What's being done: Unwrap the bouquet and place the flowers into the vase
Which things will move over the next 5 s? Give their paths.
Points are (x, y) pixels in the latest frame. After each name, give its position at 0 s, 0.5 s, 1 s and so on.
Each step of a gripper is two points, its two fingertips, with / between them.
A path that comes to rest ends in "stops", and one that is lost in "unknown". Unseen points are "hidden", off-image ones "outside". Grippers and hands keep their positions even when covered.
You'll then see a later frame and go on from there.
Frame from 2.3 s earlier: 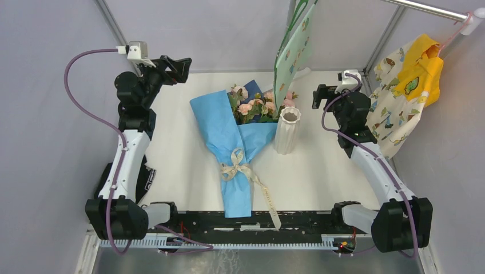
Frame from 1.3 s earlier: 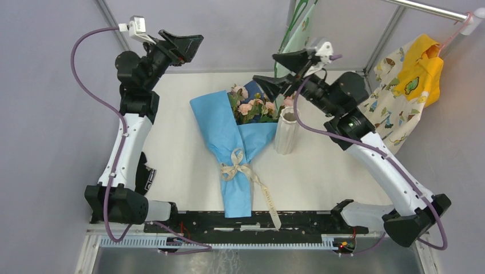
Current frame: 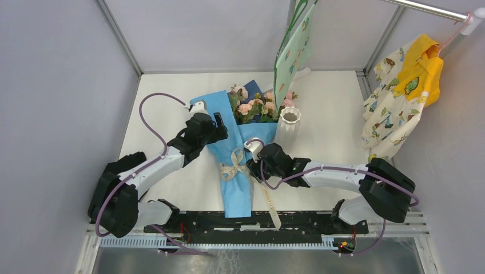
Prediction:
cream ribbon: (245, 177) (245, 177) (245, 177) (245, 177) (247, 172) (252, 161) (257, 161) stops
robot's left gripper: (207, 133)/(225, 129) (207, 137)/(225, 132) (207, 137)/(225, 133) (207, 139)/(225, 135) (210, 142)/(227, 139) (215, 141)/(231, 137) (218, 140)/(235, 137) (226, 148)/(239, 150) (246, 174)/(260, 180) (244, 163)/(261, 170) (251, 161)/(267, 167)
robot's right gripper: (251, 174)/(257, 166) (248, 177)/(255, 168) (251, 180)/(259, 171) (252, 180)/(256, 176) (256, 166)/(256, 166) (269, 151)/(269, 151) (270, 150)/(270, 149) (265, 150)/(266, 150) (257, 141)/(257, 141) (254, 143)/(254, 142) (253, 143)/(253, 143)

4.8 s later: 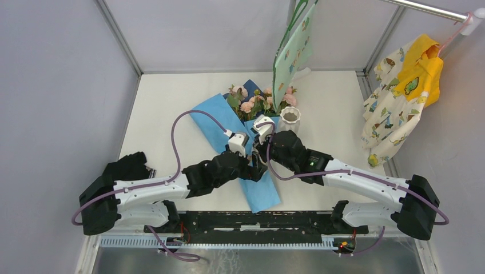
blue wrapping paper: (242, 145) (242, 145) (242, 145) (241, 144) (237, 142) stops
cream ribbon: (259, 160) (259, 160) (259, 160) (258, 159) (249, 157) (239, 154) (235, 160) (231, 161) (233, 163) stops
robot's left gripper: (249, 161)/(266, 166) (254, 161)/(268, 166) (255, 166)/(269, 170) (257, 165)/(265, 167) (257, 165)/(257, 165) (220, 156)/(220, 156) (196, 155)/(196, 155) (172, 153)/(172, 153) (159, 154)/(159, 154) (152, 155)/(152, 155) (147, 154)/(147, 154)
robot's right gripper: (253, 144)/(253, 143) (253, 144)/(253, 143) (251, 144)/(252, 143) (251, 145)/(251, 145) (252, 146)/(253, 146) (258, 146)/(259, 146) (268, 154)/(268, 154) (279, 159)/(279, 159) (297, 160)/(297, 160) (317, 162)/(317, 162) (336, 155)/(336, 155)

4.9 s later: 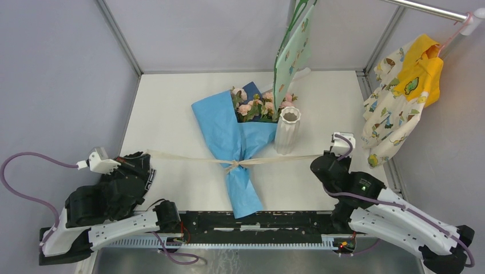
robot's left gripper: (147, 154)/(147, 154) (142, 152)/(142, 152) (167, 139)/(182, 134) (195, 154)/(212, 152) (215, 168)/(231, 168) (214, 172)/(228, 172) (215, 170)/(229, 169) (218, 166)/(224, 166) (211, 163)/(215, 162) (211, 165)/(218, 164) (208, 166)/(220, 164)
robot's right gripper: (333, 156)/(334, 156) (345, 152)/(346, 152) (308, 146)/(322, 145) (260, 169)/(268, 163) (246, 177)/(251, 171) (241, 175)/(245, 170) (238, 173)/(242, 169) (239, 167)/(240, 166) (238, 168)/(241, 165) (234, 173)/(238, 169) (235, 167)/(235, 167)

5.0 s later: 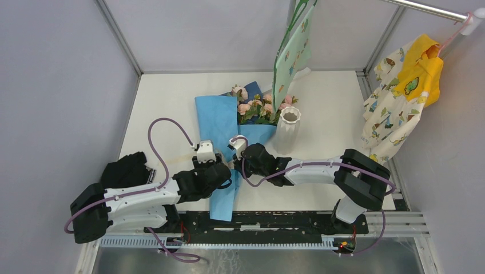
robot's left gripper: (208, 166)/(221, 164) (208, 165)/(215, 164) (216, 166)/(225, 166) (215, 167)/(225, 167) (212, 162)/(216, 161) (208, 161)/(211, 160) (208, 161)/(211, 160) (206, 161)/(208, 161) (205, 161)/(208, 160) (204, 161)/(206, 161) (213, 160)/(224, 160)
robot's right gripper: (235, 167)/(235, 167) (238, 165)/(238, 164) (240, 162)/(240, 161) (241, 162)/(241, 162) (246, 159)/(246, 159) (245, 169)/(247, 167) (227, 170)/(231, 165) (228, 165)/(231, 161) (234, 164)/(234, 164) (249, 154)/(250, 154) (258, 155)/(258, 155)

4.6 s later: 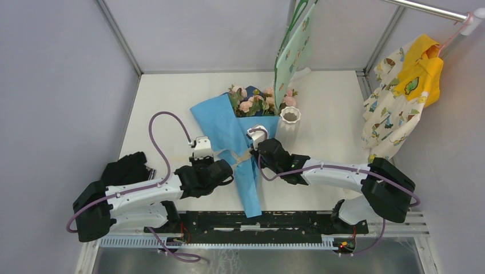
blue wrapping paper: (236, 143) (238, 144) (240, 143) (237, 143) (234, 144) (233, 148) (232, 147) (227, 144) stops
cream ribbon: (238, 159) (242, 159) (245, 159) (243, 158) (243, 159) (244, 163) (241, 162) (231, 157) (226, 155) stops
robot's left gripper: (203, 161)/(206, 160) (219, 163)/(231, 163) (233, 168)/(245, 170) (230, 160)/(230, 160) (214, 159)/(214, 159) (198, 158)/(198, 158) (191, 158)/(191, 158) (191, 144)/(191, 144) stops
robot's right gripper: (254, 153)/(254, 153) (259, 155)/(259, 154) (258, 155)/(258, 155) (257, 158)/(258, 158) (268, 158)/(268, 157) (294, 157)/(294, 157) (286, 159)/(289, 158) (246, 166)/(251, 161) (228, 171)/(232, 166) (229, 167)/(232, 163) (236, 170)/(239, 166)

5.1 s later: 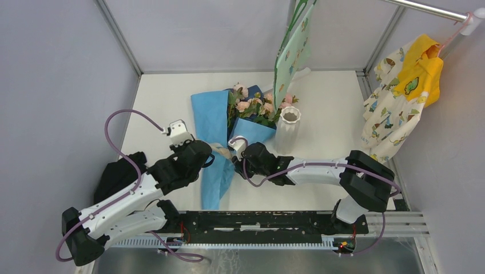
blue wrapping paper: (224, 142) (224, 142) (228, 141) (239, 138) (240, 136) (238, 134) (235, 148) (229, 152) (223, 151) stops
cream ribbon: (225, 154) (223, 152) (232, 150) (241, 143) (245, 139) (253, 141) (272, 166) (277, 173) stops
robot's left gripper: (193, 144)/(193, 144) (193, 144)/(193, 144) (194, 144)/(194, 144) (191, 142)/(191, 142) (192, 141)/(192, 141) (186, 142)/(186, 142) (158, 151)/(165, 144) (167, 144)/(174, 137) (204, 134)/(208, 132) (207, 156)/(210, 156) (205, 160)/(207, 159)
robot's right gripper: (235, 170)/(239, 165) (228, 160)/(228, 160) (254, 160)/(254, 159) (280, 157)/(280, 156) (287, 154)/(288, 154) (301, 147)/(302, 147) (325, 142)/(334, 143) (296, 139)/(307, 136) (248, 130)/(257, 124) (253, 155)/(260, 150) (271, 170)/(278, 165)

